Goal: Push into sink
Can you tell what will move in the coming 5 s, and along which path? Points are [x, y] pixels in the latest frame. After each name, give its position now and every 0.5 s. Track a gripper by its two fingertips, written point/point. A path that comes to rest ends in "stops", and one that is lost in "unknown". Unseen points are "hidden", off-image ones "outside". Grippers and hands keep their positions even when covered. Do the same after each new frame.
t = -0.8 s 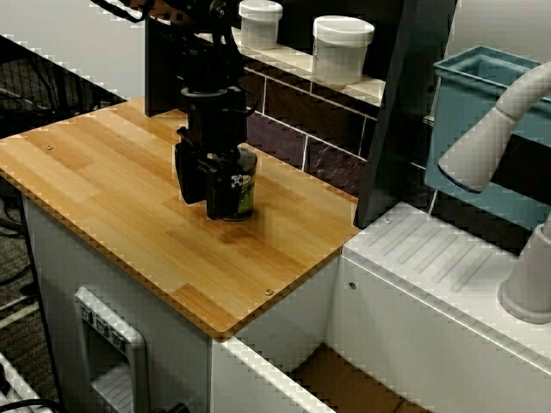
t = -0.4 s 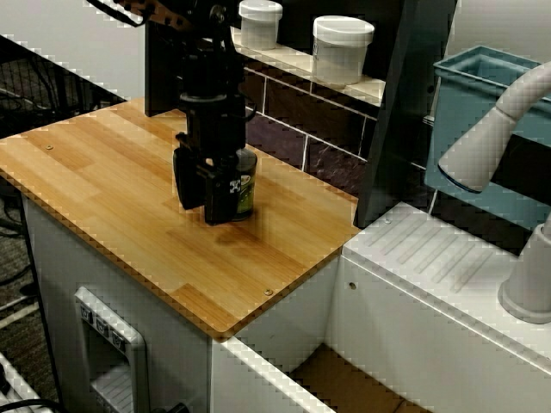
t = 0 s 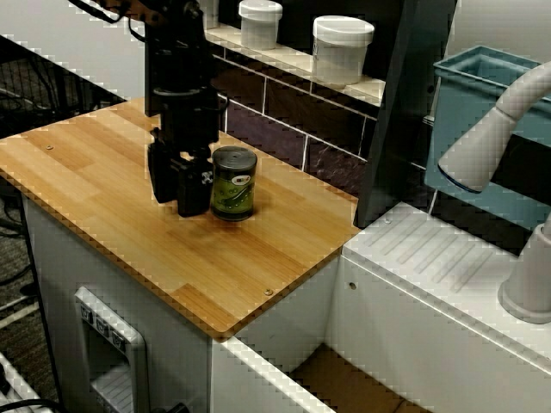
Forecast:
green labeled tin can: [233, 184] [233, 184] [233, 184] [233, 184] [233, 184] [233, 184] [254, 190] [283, 203] [313, 220] [336, 290] [353, 367]
black robot gripper: [193, 213]/[165, 200] [157, 177]/[136, 165] [152, 136]/[158, 125] [141, 150]/[161, 143] [156, 161]/[177, 153] [174, 160]/[191, 151] [212, 171]/[227, 161] [243, 211]/[258, 198] [261, 245]/[278, 230] [261, 259]/[280, 242] [245, 245]/[266, 228]

